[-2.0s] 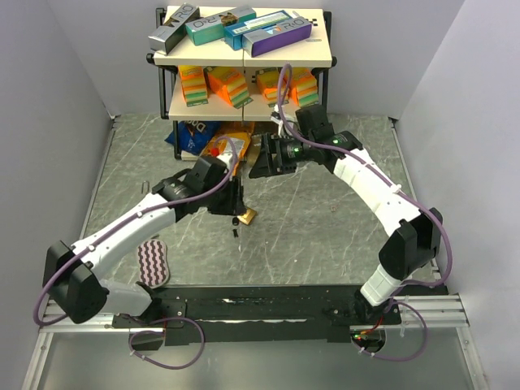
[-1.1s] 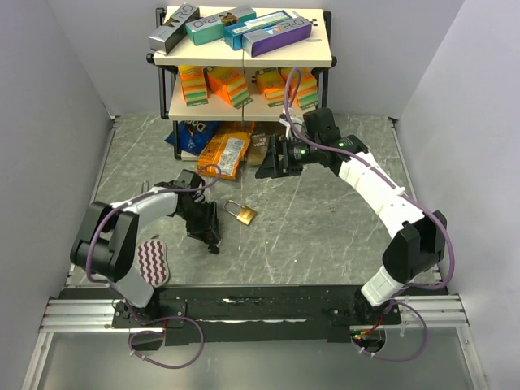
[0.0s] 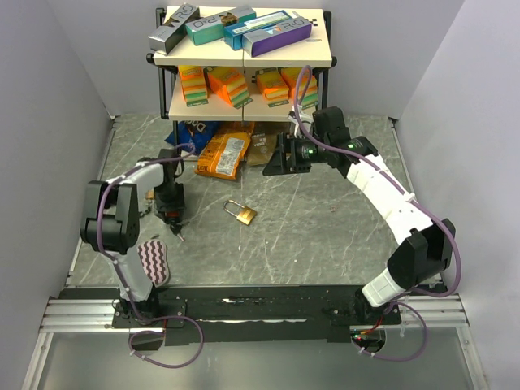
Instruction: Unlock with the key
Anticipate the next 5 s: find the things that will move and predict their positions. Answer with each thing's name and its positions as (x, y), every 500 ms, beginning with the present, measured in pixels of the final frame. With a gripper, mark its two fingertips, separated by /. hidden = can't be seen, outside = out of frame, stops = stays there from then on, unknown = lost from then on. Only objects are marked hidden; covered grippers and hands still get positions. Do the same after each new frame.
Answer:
orange padlock: (173, 212) (159, 186) (158, 185) (158, 185) (158, 185) hidden hidden hidden hidden hidden (158, 185)
black-headed keys: (176, 229) (163, 202) (162, 201) (162, 200) (162, 200) (162, 200) hidden hidden hidden hidden hidden
small silver keys: (333, 209) (333, 209) (333, 209) (333, 209) (333, 209) (333, 209) (333, 209) (331, 211) (320, 202) (299, 181) (287, 165)
robot's left gripper: (167, 221)/(179, 219) (154, 193)/(166, 192) (154, 191)/(165, 191) (150, 191)/(168, 189) (149, 163)/(175, 157) (192, 192)/(214, 184) (204, 190)/(226, 182) (207, 195)/(228, 185) (235, 183)/(255, 176) (271, 168)/(283, 164) (283, 161)/(286, 162)
robot's right gripper: (264, 172)/(279, 172) (266, 174)/(282, 173) (266, 174)/(283, 173) (267, 174)/(283, 173) (298, 177)/(317, 178) (326, 192)/(346, 196) (330, 206)/(341, 208) (332, 211)/(333, 212) (320, 200)/(320, 200) (297, 176)/(297, 176) (286, 167)/(286, 167)

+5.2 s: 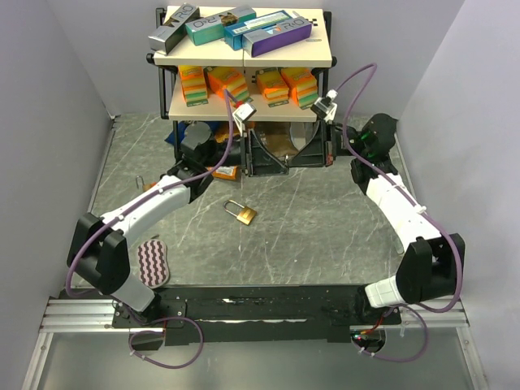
small silver keys: (287, 162) (285, 161) (286, 166) (282, 175) (279, 192) (278, 203) (279, 204) (278, 195) (278, 182) (277, 173) (273, 176)
robot's left gripper: (288, 168)/(288, 170) (287, 171)/(286, 173) (288, 172)/(289, 173) (284, 181)/(284, 181) (275, 200)/(275, 200) (276, 204)/(276, 204) (276, 205)/(276, 205) (274, 197)/(281, 199) (266, 180)/(275, 177) (264, 188)/(270, 169) (268, 189)/(271, 167)
robot's right gripper: (288, 163)/(288, 163) (287, 163)/(287, 163) (287, 169)/(287, 169) (287, 172)/(287, 173) (275, 189)/(280, 185) (274, 194)/(277, 191) (274, 196)/(274, 195) (273, 191)/(273, 191) (275, 179)/(275, 179) (280, 167)/(280, 167) (276, 169)/(276, 169)

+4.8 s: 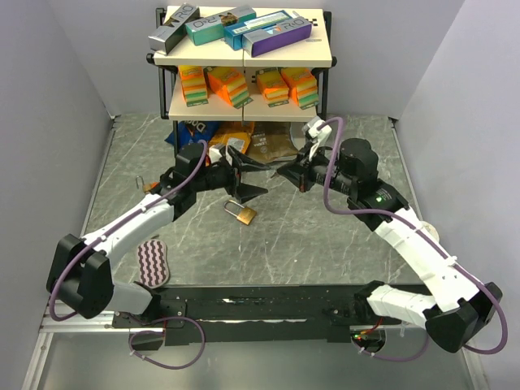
small silver keys: (275, 174) (271, 179) (271, 182) (271, 184) (268, 179) (269, 169) (270, 176) (269, 180) (268, 183) (269, 182) (287, 180)
robot's left gripper: (267, 189)/(270, 168) (271, 187)/(272, 168) (272, 181)/(272, 176) (272, 179)/(272, 177) (267, 175)/(267, 175) (270, 157)/(270, 157) (276, 162)/(276, 162) (275, 159)/(275, 159) (275, 159)/(275, 159) (269, 160)/(276, 157) (215, 208)/(230, 188)
robot's right gripper: (278, 169)/(278, 169) (272, 175)/(272, 175) (268, 177)/(268, 177) (266, 183)/(267, 181) (268, 190)/(277, 177) (276, 169)/(282, 163) (273, 171)/(276, 167) (270, 176)/(271, 173) (268, 176)/(268, 176) (270, 174)/(270, 174) (289, 172)/(289, 172)

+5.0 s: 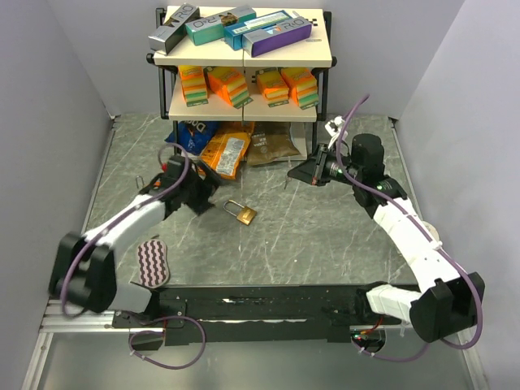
large brass padlock: (241, 213) (242, 212) (246, 210) (246, 210) (244, 210) (249, 199) (259, 181) stops
small silver keys: (287, 180) (289, 179) (290, 178) (290, 179) (291, 178) (290, 184) (284, 197) (276, 206) stops
robot's left gripper: (215, 203)/(230, 183) (223, 212)/(242, 197) (237, 194)/(256, 182) (234, 211)/(258, 209) (231, 214)/(252, 216) (239, 214)/(252, 214) (256, 175)/(266, 165) (261, 186)/(270, 174) stops
robot's right gripper: (289, 172)/(289, 172) (292, 172)/(292, 172) (293, 170)/(293, 170) (292, 171)/(292, 171) (293, 170)/(293, 170) (294, 175)/(294, 175) (282, 197)/(282, 197) (274, 198)/(274, 198) (273, 202)/(273, 202) stops

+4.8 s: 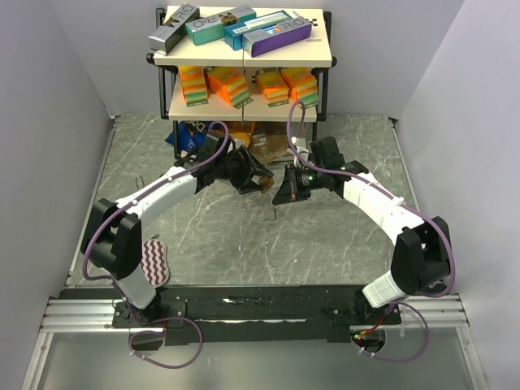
large brass padlock: (262, 179) (262, 180) (262, 181) (262, 181) (262, 180) (262, 178) (262, 175) (264, 169) (267, 161) (270, 150) (270, 143)
small silver keys: (275, 210) (275, 210) (275, 211) (275, 209) (274, 207) (272, 202) (270, 196) (269, 189) (271, 182) (274, 175) (275, 169)
robot's left gripper: (263, 186)/(272, 175) (262, 188)/(271, 177) (263, 188)/(272, 177) (263, 188)/(272, 177) (263, 187)/(272, 176) (262, 185)/(271, 175) (263, 184)/(272, 173) (262, 179)/(271, 168) (266, 170)/(274, 159) (271, 164)/(278, 155) (272, 159)/(279, 150)
robot's right gripper: (274, 202)/(274, 202) (274, 202)/(274, 202) (274, 203)/(274, 203) (275, 202)/(275, 202) (274, 198)/(274, 198) (272, 196)/(272, 196) (269, 190)/(269, 190) (268, 185)/(268, 185) (272, 176)/(272, 176) (276, 172)/(276, 172) (276, 167)/(276, 167)

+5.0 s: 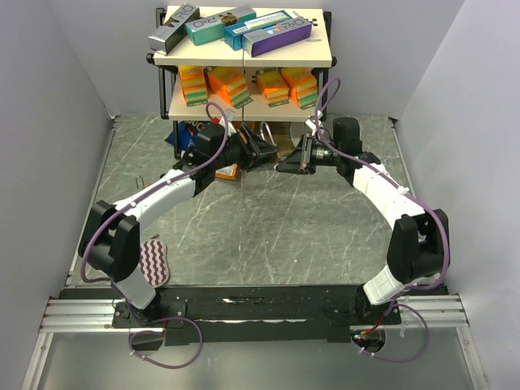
large brass padlock: (270, 143) (273, 173) (275, 190) (273, 201) (273, 202) (275, 202) (273, 202) (264, 202) (246, 210) (228, 218) (219, 222)
small silver keys: (275, 168) (271, 195) (266, 216) (264, 225) (264, 223) (266, 223) (266, 220) (254, 218) (240, 228) (225, 237) (216, 241)
robot's left gripper: (272, 159)/(279, 151) (269, 182)/(279, 176) (272, 201)/(277, 199) (271, 207)/(273, 206) (271, 207)/(274, 206) (273, 206)/(275, 205) (268, 202)/(276, 204) (252, 199)/(266, 203) (233, 217)/(248, 219) (213, 229)/(227, 227) (212, 234)/(225, 231)
robot's right gripper: (277, 167)/(277, 167) (287, 165)/(295, 165) (284, 159)/(289, 153) (279, 174)/(279, 167) (279, 176)/(279, 169) (277, 177)/(277, 172) (276, 176)/(276, 176) (265, 176)/(265, 176) (262, 185)/(273, 184) (271, 181)/(283, 181) (271, 181)/(283, 180)

